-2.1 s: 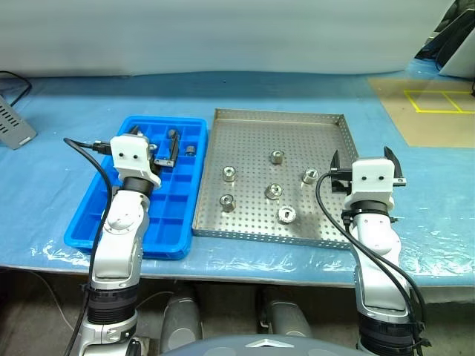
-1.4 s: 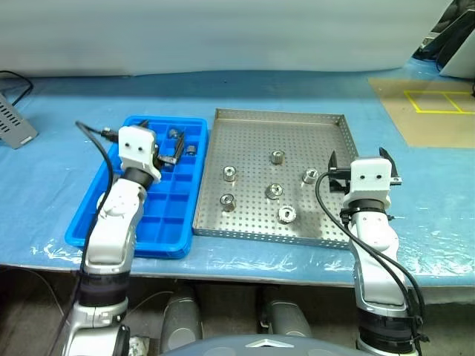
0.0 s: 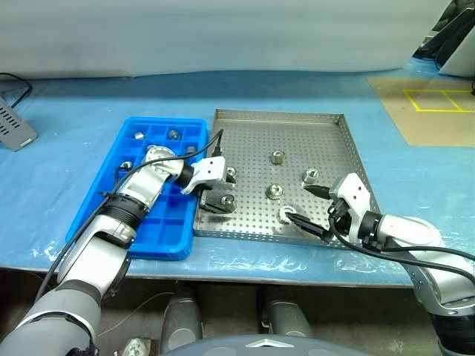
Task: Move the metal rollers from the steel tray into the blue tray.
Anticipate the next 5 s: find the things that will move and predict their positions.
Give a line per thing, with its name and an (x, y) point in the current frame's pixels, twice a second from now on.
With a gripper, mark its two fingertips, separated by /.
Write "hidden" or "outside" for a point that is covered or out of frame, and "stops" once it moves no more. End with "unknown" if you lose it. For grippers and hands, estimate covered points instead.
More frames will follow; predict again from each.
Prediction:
metal roller: (229, 202) (227, 203) (225, 203) (224, 204) (224, 204) (225, 194) (212, 185) (151, 181) (113, 190) (121, 194) (126, 195)
metal roller: (230, 174) hidden hidden hidden hidden hidden (224, 174) (236, 174) (246, 173) stops
metal roller: (275, 191) (273, 191) (271, 191) (270, 191) (270, 191) (270, 191) (269, 191) (281, 195) (291, 198) stops
metal roller: (287, 215) (285, 215) (284, 215) (283, 214) (283, 214) (283, 214) (283, 214) (293, 219) (302, 223) stops
perforated steel tray: (282, 177) (280, 177) (279, 176) (278, 176) (278, 176) (278, 176) (278, 175) (292, 179) (304, 183) stops
blue compartment tray: (145, 185) (143, 186) (141, 187) (139, 188) (139, 188) (139, 188) (139, 187) (154, 181) (167, 177) stops
left gripper: (236, 182)/(229, 212) (233, 184)/(225, 213) (230, 189)/(222, 216) (226, 194)/(220, 220) (228, 197)/(221, 214) (229, 188)/(223, 202) (215, 177)/(215, 193) (151, 173)/(157, 187) (109, 182)/(123, 194) (114, 180)/(130, 194) (140, 159)/(156, 179)
right gripper: (286, 214)/(303, 187) (288, 217)/(307, 192) (288, 218)/(309, 194) (289, 220)/(310, 196) (286, 216)/(307, 192) (281, 212)/(301, 188) (241, 175)/(259, 145) (215, 168)/(226, 139) (202, 175)/(207, 144) (201, 175)/(208, 144) (218, 177)/(229, 148)

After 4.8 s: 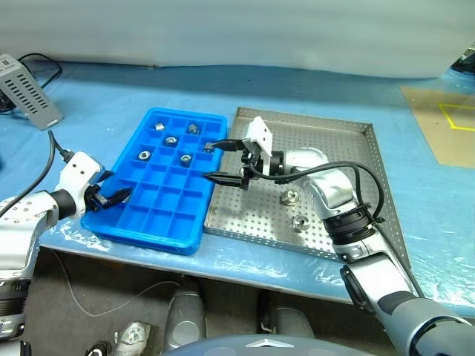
metal roller: (125, 196) (128, 194) hidden (115, 197) hidden hidden hidden hidden hidden hidden hidden
metal roller: (244, 173) (246, 174) (240, 174) (235, 175) (225, 177) (214, 178) (210, 178) (210, 178) (212, 178) (208, 178) (204, 179)
metal roller: (290, 197) (291, 197) (284, 196) (279, 196) (272, 194) (267, 194) (266, 194) (272, 196) (276, 194) (271, 193) (267, 192)
metal roller: (300, 223) (301, 222) (296, 220) (292, 219) (286, 217) (281, 217) (281, 217) (286, 219) (289, 219) (283, 217) (279, 215)
perforated steel tray: (302, 183) (303, 183) (295, 181) (290, 180) (283, 179) (277, 178) (275, 177) (282, 178) (285, 178) (279, 177) (274, 176)
blue compartment tray: (165, 177) (165, 177) (158, 180) (152, 182) (144, 185) (137, 188) (134, 189) (138, 187) (140, 185) (136, 187) (132, 189)
left gripper: (114, 173)/(132, 191) (180, 138)/(193, 161) (217, 149)/(227, 174) (240, 170)/(243, 191) (229, 172)/(229, 187) (220, 174)/(220, 185) (219, 174)/(220, 183) (229, 146)/(223, 177) (225, 161)/(209, 188) (220, 166)/(206, 188) (212, 176)/(204, 199)
right gripper: (201, 175)/(211, 145) (243, 180)/(256, 152) (252, 182)/(269, 157) (258, 184)/(276, 160) (258, 185)/(278, 161) (256, 185)/(277, 161) (254, 182)/(274, 158) (252, 180)/(272, 157) (247, 185)/(267, 163) (245, 186)/(267, 165) (246, 190)/(267, 169)

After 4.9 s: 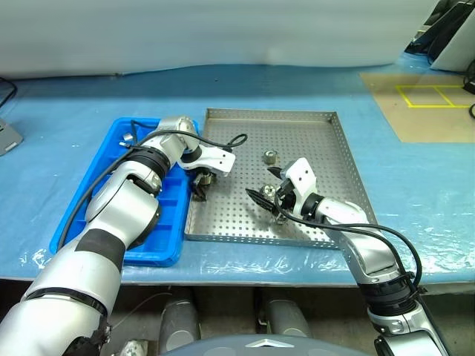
metal roller: hidden hidden hidden hidden hidden hidden hidden hidden (116, 190) (103, 199) (101, 201)
metal roller: (205, 179) (202, 179) (200, 179) (226, 179) (183, 175) (137, 186) (146, 161) (153, 167) (151, 174) (139, 179) (137, 181)
metal roller: (268, 192) (264, 190) (261, 185) (265, 187) (272, 188) (285, 190) (289, 191) (287, 190) (282, 189) (271, 186) (268, 187)
metal roller: (280, 216) (276, 214) (272, 210) (275, 211) (282, 213) (294, 215) (298, 217) (296, 216) (291, 214) (281, 210) (280, 210)
metal roller: hidden hidden (298, 171) (303, 173) hidden hidden hidden hidden hidden (309, 173) (307, 172)
perforated steel tray: (275, 177) (272, 175) (271, 171) (275, 170) (285, 172) (300, 175) (305, 177) (303, 176) (297, 175) (284, 171) (281, 171)
blue compartment tray: (132, 189) (132, 189) (130, 188) (130, 188) (141, 184) (159, 177) (165, 175) (163, 176) (156, 178) (143, 183) (139, 185)
left gripper: (213, 176)/(204, 200) (209, 176)/(201, 195) (206, 175)/(199, 191) (235, 172)/(225, 189) (188, 165)/(190, 183) (137, 178)/(148, 191) (145, 154)/(157, 164) (158, 137)/(177, 153) (195, 135)/(213, 156) (256, 156)/(263, 181) (266, 174)/(269, 199)
right gripper: (246, 189)/(267, 168) (247, 192)/(268, 172) (249, 196)/(269, 176) (242, 197)/(261, 175) (218, 178)/(230, 147) (200, 172)/(205, 137) (197, 178)/(200, 143) (209, 172)/(214, 139) (233, 169)/(244, 139) (268, 171)/(289, 146) (273, 174)/(298, 151)

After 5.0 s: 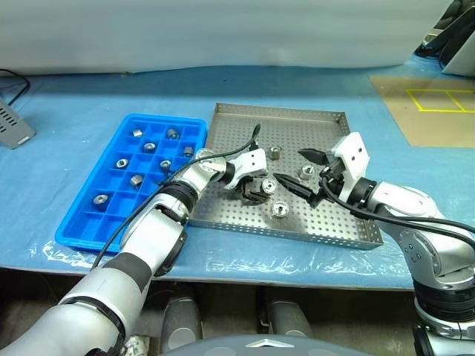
metal roller: (101, 201) (99, 204) (96, 206) hidden hidden hidden (124, 187) hidden hidden hidden hidden
metal roller: (137, 181) (135, 182) (132, 184) (141, 180) (151, 175) (156, 172) (158, 171) hidden hidden hidden hidden
metal roller: (268, 187) (266, 186) (257, 182) (203, 170) (145, 179) (124, 202) (130, 215) (125, 222) (126, 223) hidden hidden
metal roller: (280, 210) (278, 208) (278, 208) (285, 211) (292, 213) (296, 215) (298, 216) (290, 213) (290, 211) (287, 205) (288, 205)
perforated steel tray: (281, 171) (278, 170) (276, 169) (287, 171) (297, 174) (303, 175) (305, 177) (296, 174) (294, 174) (285, 171) (285, 171)
blue compartment tray: (139, 185) (137, 187) (134, 188) (145, 183) (155, 179) (162, 177) (165, 176) (157, 178) (155, 178) (145, 182) (145, 182)
left gripper: (266, 174)/(269, 199) (268, 179)/(272, 197) (260, 176)/(263, 192) (204, 163)/(212, 179) (144, 171)/(158, 185) (120, 193)/(137, 206) (127, 197)/(144, 214) (203, 170)/(216, 190) (215, 175)/(224, 197) (220, 177)/(228, 200) (220, 175)/(228, 198)
right gripper: (273, 174)/(298, 151) (279, 182)/(304, 159) (278, 183)/(301, 161) (236, 182)/(251, 154) (210, 184)/(218, 151) (203, 188)/(210, 154) (199, 190)/(206, 154) (260, 200)/(269, 169) (273, 208)/(283, 181) (290, 220)/(301, 194) (283, 222)/(295, 196)

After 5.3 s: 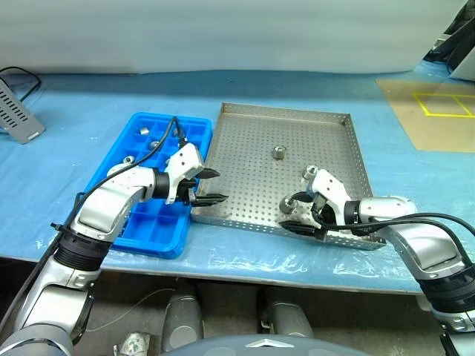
metal roller: hidden hidden hidden hidden hidden hidden hidden hidden (120, 227) (123, 224) (127, 221)
metal roller: (288, 205) (288, 205) (281, 204) (285, 205) (285, 205) (285, 206) (282, 209) (269, 198) (218, 156) (209, 167) (199, 178)
perforated steel tray: (285, 171) (284, 171) (279, 171) (284, 172) (284, 172) (284, 172) (283, 172) (283, 172) (291, 173) (296, 174) (300, 175)
blue compartment tray: (145, 182) (145, 182) (138, 185) (143, 183) (143, 183) (143, 183) (143, 183) (142, 183) (149, 181) (154, 179) (159, 176)
left gripper: (220, 174)/(229, 197) (216, 179)/(223, 200) (212, 179)/(220, 200) (213, 177)/(220, 199) (213, 177)/(221, 199) (213, 178)/(221, 199) (214, 180)/(222, 201) (207, 175)/(216, 196) (167, 162)/(182, 183) (158, 167)/(174, 187) (148, 172)/(167, 191)
right gripper: (279, 223)/(291, 197) (291, 214)/(305, 191) (285, 213)/(300, 191) (281, 217)/(293, 193) (282, 216)/(294, 192) (280, 214)/(291, 193) (277, 208)/(281, 198) (265, 194)/(268, 185) (215, 153)/(219, 144) (203, 162)/(208, 149) (192, 171)/(196, 154)

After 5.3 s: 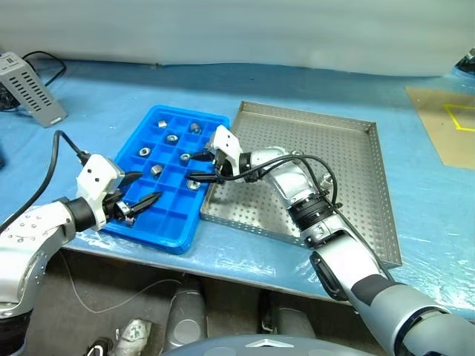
metal roller: (130, 220) (122, 224) (116, 229) (115, 229) (115, 229) (115, 229) (125, 223) (135, 216) stops
metal roller: (194, 184) (184, 184) hidden hidden hidden hidden hidden hidden (200, 182) stops
metal roller: (328, 180) (319, 177) (309, 175) (308, 174) (309, 172) (301, 168) (251, 178) (201, 189) (187, 205) (181, 218) (177, 228)
perforated steel tray: (303, 176) (293, 174) (285, 172) (283, 171) (283, 171) (282, 171) (295, 175) (308, 178) (309, 178) (307, 177) (305, 176)
blue compartment tray: (163, 175) (152, 179) (144, 182) (142, 182) (142, 182) (142, 182) (154, 178) (167, 174) stops
left gripper: (142, 174)/(163, 193) (180, 165)/(195, 184) (200, 160)/(214, 179) (203, 160)/(216, 179) (202, 163)/(216, 183) (200, 165)/(214, 186) (170, 177)/(185, 199) (140, 189)/(156, 212) (140, 184)/(156, 207) (154, 172)/(169, 194) (165, 162)/(179, 183)
right gripper: (186, 177)/(189, 156) (249, 158)/(259, 143) (292, 162)/(305, 152) (301, 169)/(317, 161) (298, 171)/(314, 163) (286, 168)/(303, 161) (238, 184)/(250, 172) (189, 200)/(196, 184) (183, 189)/(193, 173) (193, 154)/(208, 141) (200, 127)/(219, 116)

